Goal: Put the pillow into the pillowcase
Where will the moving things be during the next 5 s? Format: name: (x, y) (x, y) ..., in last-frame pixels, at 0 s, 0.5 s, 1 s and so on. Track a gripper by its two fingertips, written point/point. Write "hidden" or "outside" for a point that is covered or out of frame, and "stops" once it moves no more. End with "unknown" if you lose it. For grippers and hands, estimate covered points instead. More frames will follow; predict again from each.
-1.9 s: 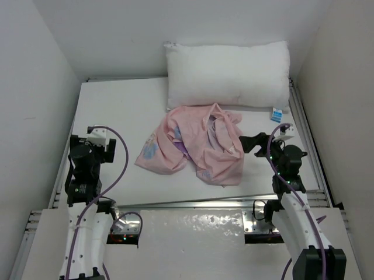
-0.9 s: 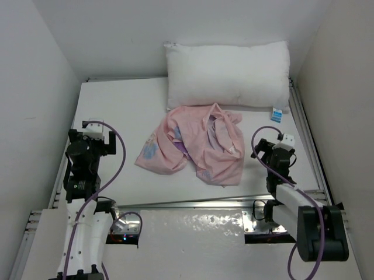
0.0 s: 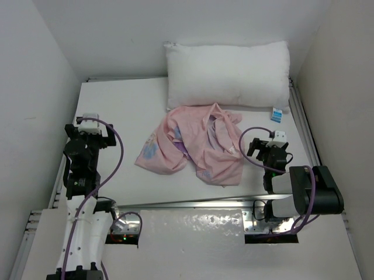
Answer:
pink pillowcase: (196, 143) (196, 143) (196, 143) (196, 143) (196, 143) (196, 143) (196, 143) (196, 143) (196, 143) (193, 143) (185, 142)
robot's left gripper: (85, 126)/(111, 126) (88, 118)/(114, 119) (79, 118)/(106, 122) (78, 117)/(106, 122) (78, 118)/(105, 122) (78, 121)/(105, 125) (100, 127)/(123, 135) (119, 133)/(136, 146) (134, 118)/(145, 136) (160, 134)/(172, 147) (161, 140)/(162, 140)
robot's right gripper: (251, 143)/(270, 146) (250, 143)/(269, 146) (250, 143)/(269, 146) (250, 143)/(269, 146) (250, 144)/(269, 146) (250, 144)/(269, 146) (250, 144)/(269, 146) (250, 144)/(269, 146) (250, 144)/(269, 146) (247, 132)/(267, 132) (219, 88)/(238, 83)

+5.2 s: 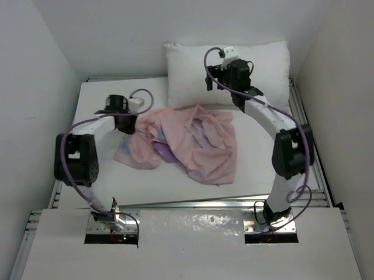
white pillow: (228, 76) (230, 80) (238, 94) (249, 114) (248, 115) (247, 116) (242, 117) (238, 118) (237, 118) (235, 119) (233, 122)
pink pillowcase: (182, 142) (152, 146) (158, 154) (172, 164) (172, 162) (172, 163) (172, 164) (164, 161) (163, 160) (160, 158) (157, 156)
robot's left gripper: (134, 131)/(135, 132) (97, 136)/(98, 136) (125, 104)/(138, 112) (173, 150)/(179, 163) (170, 151)/(173, 157) (167, 145)/(171, 151) (165, 130)/(166, 131) (156, 122)/(157, 123) (155, 122)/(156, 123) (157, 112)/(158, 113) (166, 108)/(167, 108)
robot's right gripper: (206, 80)/(226, 75) (211, 86)/(212, 86) (246, 113)/(247, 113) (256, 114)/(257, 114) (255, 117)/(256, 117) (254, 118)/(255, 118) (237, 124)/(252, 114) (202, 124)/(209, 105) (193, 125)/(193, 123) (206, 125)/(206, 124) (195, 131)/(195, 131)

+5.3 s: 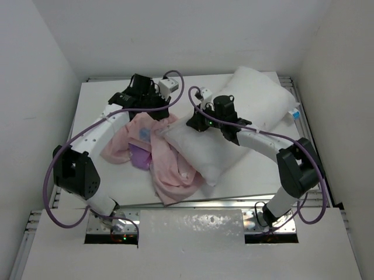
white pillow: (231, 124) (231, 114) (229, 114) (229, 114) (229, 114) (228, 113) (227, 109) (224, 104) (216, 106) (212, 110) (209, 111)
pink pillowcase: (155, 155) (147, 143) (146, 143) (146, 141) (146, 140) (147, 138) (146, 141) (145, 142) (140, 138) (136, 137) (131, 136)
robot's left gripper: (168, 115)/(169, 115) (163, 113)/(164, 113) (153, 106)/(167, 117) (152, 134)/(154, 136) (148, 128)/(152, 131) (151, 133)/(151, 133) (158, 127)/(158, 128) (163, 122)/(164, 123) (164, 123)/(165, 124) (161, 131)/(162, 132) (153, 108)/(165, 118)
robot's right gripper: (188, 122)/(188, 122) (189, 99)/(190, 99) (178, 97)/(194, 92) (207, 114)/(212, 106) (211, 150)/(217, 131) (204, 149)/(207, 129) (197, 126)/(198, 125) (190, 111)/(190, 110) (178, 115)/(179, 115) (172, 124)/(173, 124) (170, 133)/(182, 122)

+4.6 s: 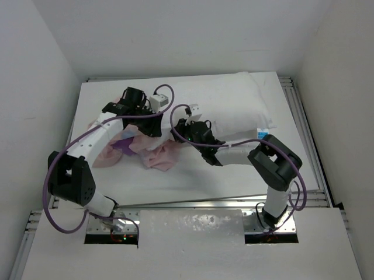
white pillow: (212, 111) (208, 111) (205, 114) (203, 117) (203, 126) (207, 134) (204, 129) (204, 129) (207, 129) stops
pink pillowcase: (135, 136) (130, 136) (129, 137) (127, 138) (126, 141) (126, 141) (134, 146) (136, 148) (132, 144) (131, 140) (134, 135)
robot's left gripper: (159, 133)/(162, 135) (151, 102)/(164, 112) (142, 98)/(155, 102) (135, 102)/(149, 105) (137, 111)/(138, 111) (151, 95)/(152, 95) (164, 116)/(165, 117) (162, 110)/(175, 124) (131, 140)/(142, 152) (125, 156)/(136, 166) (135, 153)/(135, 153)
robot's right gripper: (170, 129)/(174, 128) (172, 125)/(183, 114) (172, 72)/(186, 63) (175, 90)/(180, 87) (186, 104)/(186, 104) (182, 116)/(182, 115) (192, 98)/(193, 98) (187, 94)/(201, 94) (190, 124)/(197, 109) (180, 161)/(180, 139) (170, 135)/(170, 134)

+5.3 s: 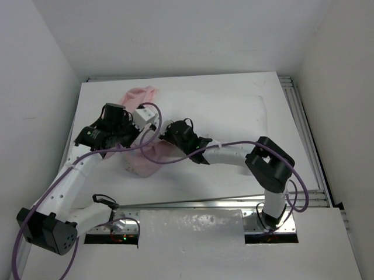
white pillow: (207, 127) (208, 125) (206, 123) (202, 123) (201, 124) (201, 124) (201, 124) (203, 132) (206, 142) (209, 148) (210, 142)
pink pillowcase: (136, 132) (135, 129) (135, 127) (134, 129) (128, 132) (126, 132) (125, 132) (131, 129) (139, 124) (146, 119) (148, 114)
robot's left gripper: (136, 137)/(137, 138) (146, 131)/(147, 132) (158, 126)/(159, 127) (162, 125)/(171, 136) (151, 103)/(164, 119) (148, 78)/(161, 83) (146, 89)/(150, 90) (153, 93)/(154, 94) (175, 98)/(175, 99) (186, 106)/(189, 111) (156, 98)/(172, 115)
robot's right gripper: (167, 127)/(167, 126) (166, 115)/(166, 115) (166, 109)/(167, 109) (158, 118)/(161, 117) (166, 125)/(179, 117) (180, 74)/(193, 69) (177, 96)/(180, 94) (178, 106)/(178, 105) (178, 110)/(179, 109) (187, 99)/(188, 99) (198, 102)/(216, 99)

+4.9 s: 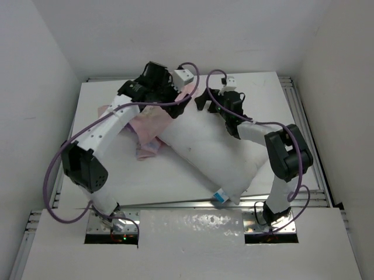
white pillow: (210, 142) (210, 142) (210, 142) (210, 140) (206, 135) (200, 127) (190, 127) (183, 142) (181, 142) (180, 143) (179, 146)
pink pillowcase: (148, 114) (150, 112) (150, 112) (149, 111) (146, 111) (141, 112) (123, 130) (113, 137) (112, 140) stops
robot's left gripper: (169, 96)/(183, 112) (131, 141)/(145, 152) (139, 144)/(154, 148) (137, 145)/(147, 146) (149, 141)/(150, 141) (161, 126)/(161, 126) (172, 122)/(172, 123) (163, 133)/(171, 146) (147, 87)/(156, 93) (148, 95)/(159, 102) (148, 105)/(150, 106)
robot's right gripper: (196, 99)/(212, 99) (196, 125)/(212, 107) (189, 151)/(201, 132) (192, 138)/(195, 135) (191, 138)/(194, 135) (183, 113)/(185, 112) (170, 113)/(171, 113) (164, 140)/(173, 132) (186, 107)/(201, 98) (172, 105)/(181, 103) (172, 121)/(175, 120)

